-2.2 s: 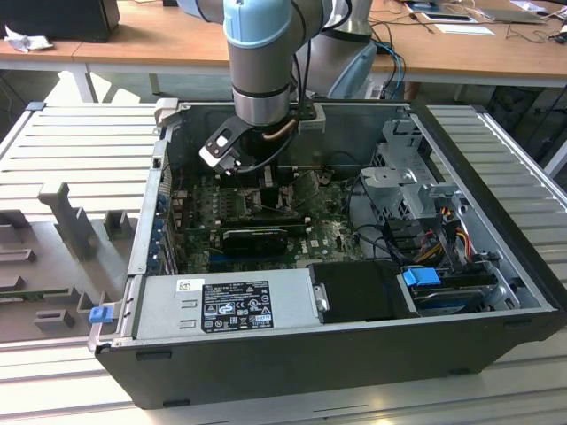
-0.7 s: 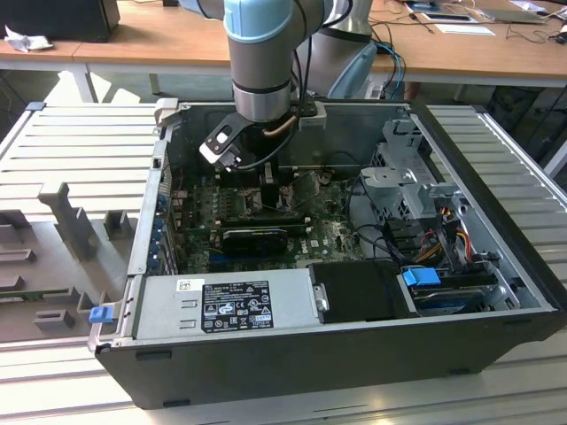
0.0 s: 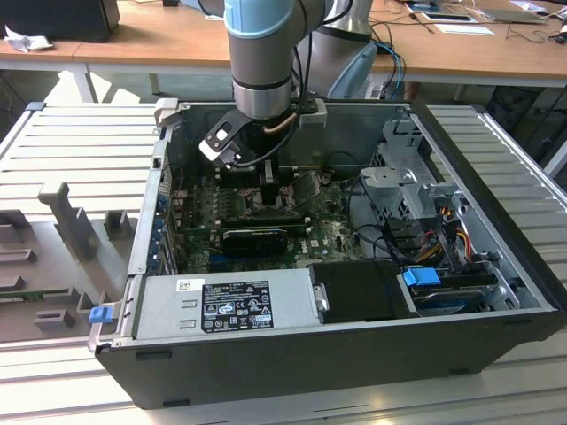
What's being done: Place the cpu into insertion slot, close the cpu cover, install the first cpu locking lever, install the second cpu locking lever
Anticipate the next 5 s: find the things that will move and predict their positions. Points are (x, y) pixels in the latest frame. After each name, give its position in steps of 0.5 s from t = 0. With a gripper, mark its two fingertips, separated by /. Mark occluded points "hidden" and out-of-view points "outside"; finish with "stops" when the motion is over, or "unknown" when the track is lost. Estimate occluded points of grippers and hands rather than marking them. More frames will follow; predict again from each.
gripper: (270, 207)/(268, 192) (269, 200)/(269, 198) (269, 198)/(269, 198) (269, 197)/(269, 197) (269, 196)/(269, 196) (269, 195)/(269, 195) (269, 195)/(269, 194) (269, 193)/(269, 193) (270, 189)/(270, 189) (272, 187)/(272, 186) (272, 180)/(272, 180)

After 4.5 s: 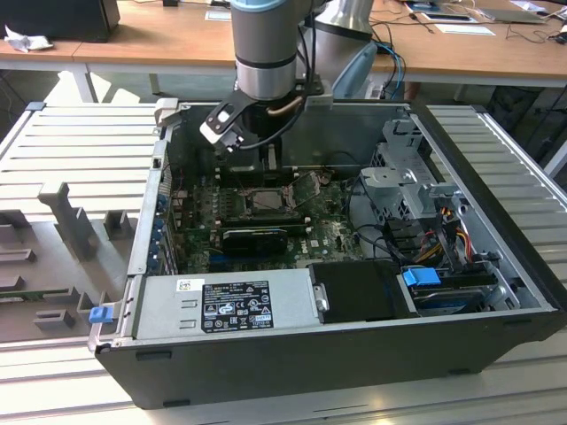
gripper: (272, 187)/(272, 186) (272, 180)/(272, 180) (275, 178)/(275, 178) (277, 171)/(277, 171) (288, 170)/(288, 170) (297, 170)/(297, 170) (304, 170)/(304, 169) (309, 169)/(309, 169) (311, 170)/(310, 169) (314, 172)/(314, 171) (314, 175)/(314, 175)

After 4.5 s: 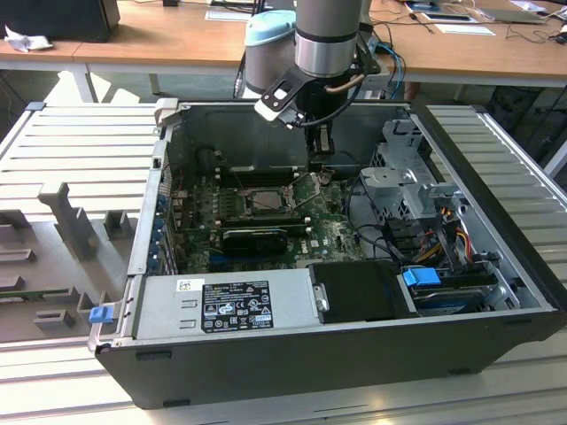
gripper: (314, 172)/(314, 171) (314, 175)/(314, 175) (316, 176)/(316, 176) (319, 177)/(319, 177) (321, 178)/(321, 177) (324, 178)/(324, 178) (328, 178)/(328, 178) (331, 180)/(331, 180) (331, 184)/(331, 184) (329, 184)/(329, 184) (325, 184)/(324, 184)

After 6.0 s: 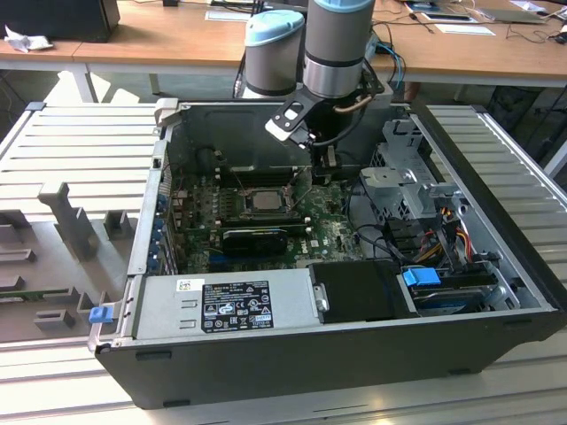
metal CPU socket cover: (299, 187) (296, 186) (292, 186) (287, 186) (278, 192) (268, 198) stops
gripper: (316, 184)/(316, 184) (311, 184)/(311, 184) (304, 184)/(304, 184) (299, 184)/(299, 184) (290, 185)/(290, 185) (279, 188)/(279, 188) (276, 191)/(276, 190) (269, 191)/(268, 191) (265, 191)/(265, 190) (265, 187)/(265, 187) (266, 182)/(266, 182)

